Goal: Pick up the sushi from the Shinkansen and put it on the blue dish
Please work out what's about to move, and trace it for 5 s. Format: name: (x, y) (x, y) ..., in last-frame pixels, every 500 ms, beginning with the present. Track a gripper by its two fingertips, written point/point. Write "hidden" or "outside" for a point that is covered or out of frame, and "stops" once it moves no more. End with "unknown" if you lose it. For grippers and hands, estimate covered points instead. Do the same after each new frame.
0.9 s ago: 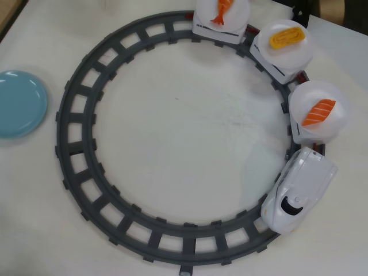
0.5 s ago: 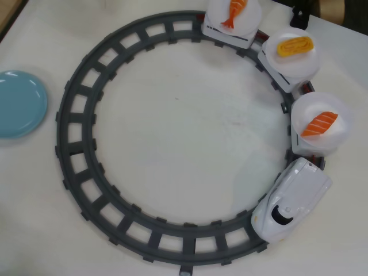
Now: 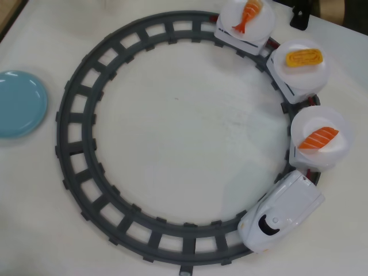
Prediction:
salmon sushi: (319, 139) (316, 152) (311, 167) (304, 180) (296, 193) (284, 204) (272, 215) (258, 223) (243, 230) (226, 234) (208, 237)
yellow egg sushi: (304, 58) (311, 70) (317, 84) (322, 98) (324, 113) (324, 128) (323, 144) (320, 159) (315, 173) (305, 186) (295, 199)
shrimp sushi: (250, 13) (262, 20) (273, 28) (284, 37) (294, 47) (303, 59) (311, 72) (317, 85) (321, 99) (322, 115) (323, 130)
white toy Shinkansen engine: (281, 212) (269, 221) (255, 229) (240, 236) (224, 240) (206, 242) (188, 243) (170, 241) (152, 237) (137, 229) (122, 220)
train car with white plate: (321, 138) (319, 152) (314, 166) (308, 179) (300, 192) (289, 204) (278, 216) (265, 224) (250, 232) (234, 236) (217, 240)
train car with white plate: (299, 70) (306, 82) (312, 95) (317, 107) (320, 121) (319, 135) (318, 150) (314, 164) (308, 178) (299, 190) (289, 202)
train car with white plate: (246, 22) (258, 29) (269, 37) (280, 46) (289, 57) (298, 68) (306, 80) (312, 93) (317, 106) (318, 120) (318, 134)
white robot gripper: outside outside outside outside outside outside (145, 200)/(106, 182) (172, 206)/(137, 192) (198, 210)/(163, 206) (199, 222)/(174, 215) (194, 236)/(182, 221)

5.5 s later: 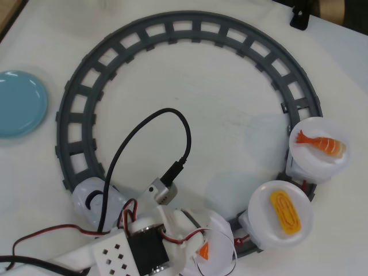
salmon sushi: (190, 241) (185, 227) (127, 162) (46, 116) (10, 105) (9, 101) (5, 97) stops
yellow egg sushi: (285, 212) (273, 220) (260, 228) (244, 235) (226, 240) (209, 242) (190, 243) (172, 240) (154, 235) (137, 228) (127, 224)
shrimp sushi: (323, 145) (319, 158) (314, 171) (307, 184) (298, 197) (287, 209) (274, 220) (259, 228) (242, 234) (224, 239) (214, 241)
white toy Shinkansen engine: (108, 212) (98, 202) (92, 192) (86, 181) (79, 167) (75, 153) (72, 137) (71, 122) (72, 108) (75, 96) (77, 88)
train car with white plate: (201, 243) (185, 242) (168, 240) (152, 235) (136, 229) (121, 220) (108, 210) (95, 198) (86, 185) (78, 171) (74, 163)
train car with white plate: (279, 214) (268, 222) (255, 229) (239, 236) (222, 241) (205, 242) (187, 242) (170, 240) (153, 235) (137, 229) (128, 225)
train car with white plate: (319, 148) (315, 161) (310, 175) (303, 188) (294, 200) (283, 211) (271, 221) (256, 229) (240, 235) (223, 239) (213, 241)
white robot gripper: (190, 250)/(191, 228) (182, 236)/(186, 218) (121, 171)/(124, 154) (41, 125)/(40, 109) (8, 114)/(4, 98) (8, 111)/(2, 95) (5, 109)/(0, 90) outside outside outside outside

